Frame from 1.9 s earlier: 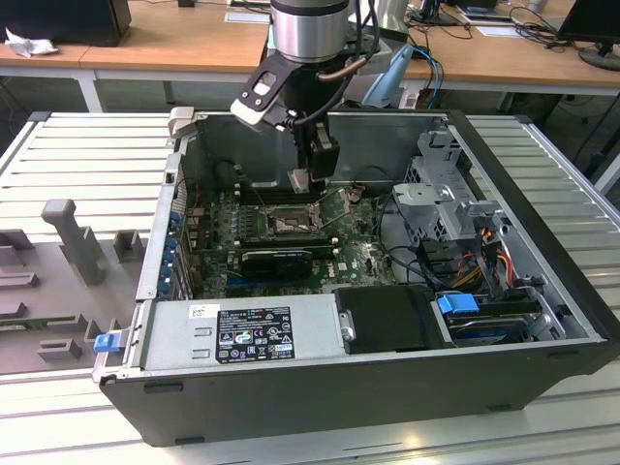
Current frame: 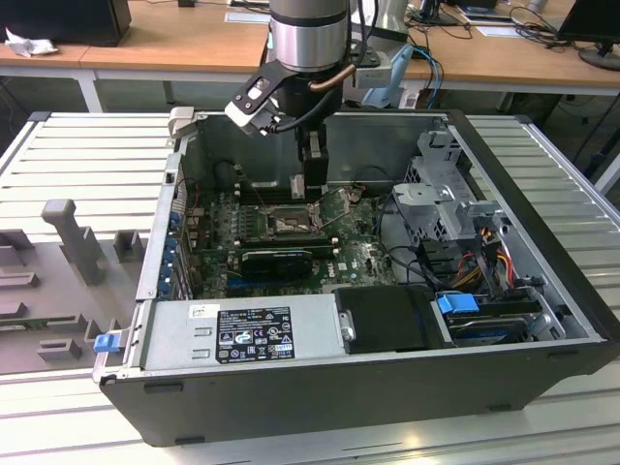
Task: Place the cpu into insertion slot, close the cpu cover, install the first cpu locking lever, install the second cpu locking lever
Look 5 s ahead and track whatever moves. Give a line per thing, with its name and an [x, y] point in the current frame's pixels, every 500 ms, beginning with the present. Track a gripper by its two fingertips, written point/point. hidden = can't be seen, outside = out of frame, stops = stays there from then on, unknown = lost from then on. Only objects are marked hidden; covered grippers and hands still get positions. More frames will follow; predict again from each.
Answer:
silver CPU chip: [308, 187] [308, 190] [307, 194] [307, 195] [305, 198] [302, 202] [300, 206] [298, 209] [295, 212] stops
gripper: [313, 199]/[309, 178] [312, 201]/[310, 180] [312, 205]/[309, 184] [312, 207]/[308, 186] [311, 211]/[308, 190] [308, 214]/[305, 194] [298, 218]/[296, 198] [296, 222]/[294, 202] stops

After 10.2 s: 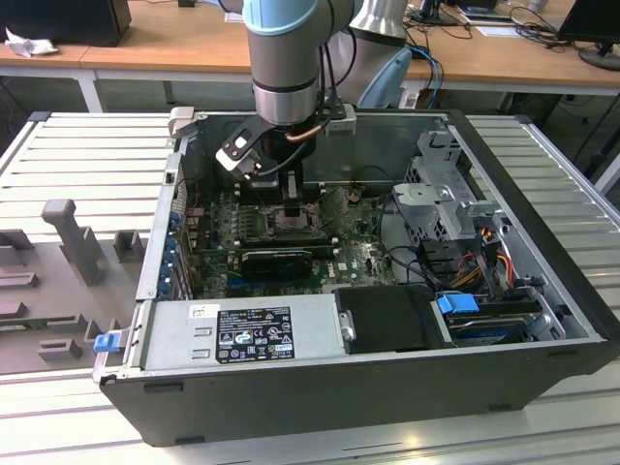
gripper: [292, 216]/[292, 216] [293, 215]/[292, 215] [293, 214]/[293, 214] [293, 211]/[293, 211] [293, 210]/[293, 209] [300, 205]/[299, 205] [308, 201]/[308, 201] [319, 199]/[319, 199] [335, 198]/[335, 198] [345, 197]/[345, 196] [358, 197]/[358, 196]

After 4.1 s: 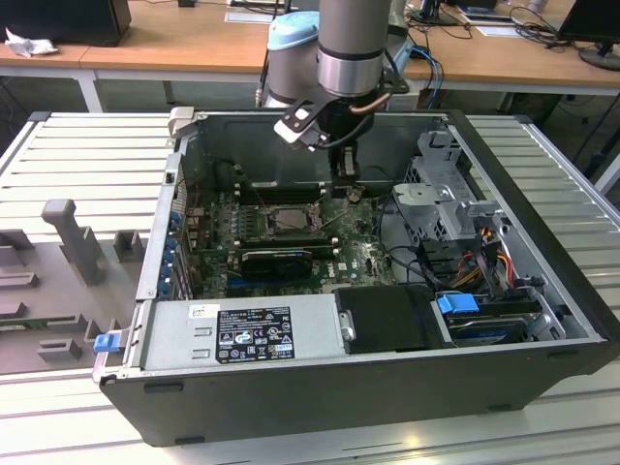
gripper: [338, 198]/[338, 197] [348, 197]/[348, 196] [359, 197]/[359, 197] [353, 202]/[353, 202] [348, 202]/[348, 202] [347, 202]/[347, 202] [346, 202]/[346, 202] stops

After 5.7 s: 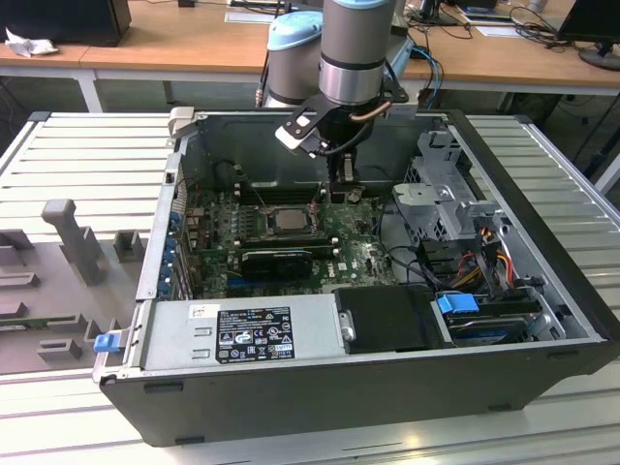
metal CPU socket cover: [320, 201] [317, 201] [313, 201] [300, 211] [292, 219] stops
gripper: [336, 203]/[336, 202] [332, 203]/[332, 203] [328, 203]/[328, 203] [313, 205]/[313, 205] [308, 210]/[308, 210] [300, 210]/[300, 210] [292, 211]/[292, 210] stops

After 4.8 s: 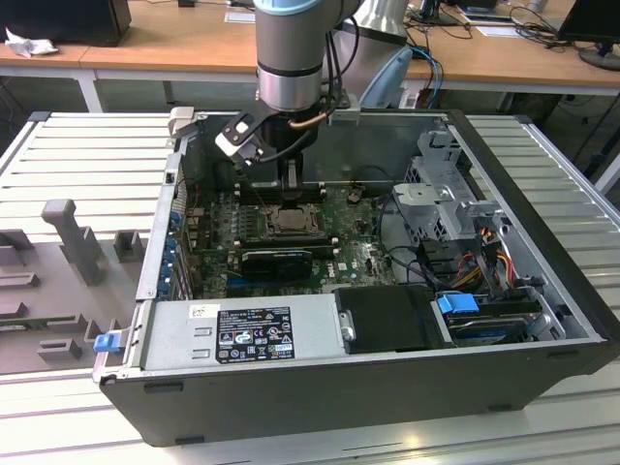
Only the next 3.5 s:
gripper: [289, 208]/[289, 208] [289, 207]/[289, 206] [289, 205]/[289, 204] [289, 201]/[289, 200] [290, 194]/[290, 194] [290, 189]/[290, 189] stops

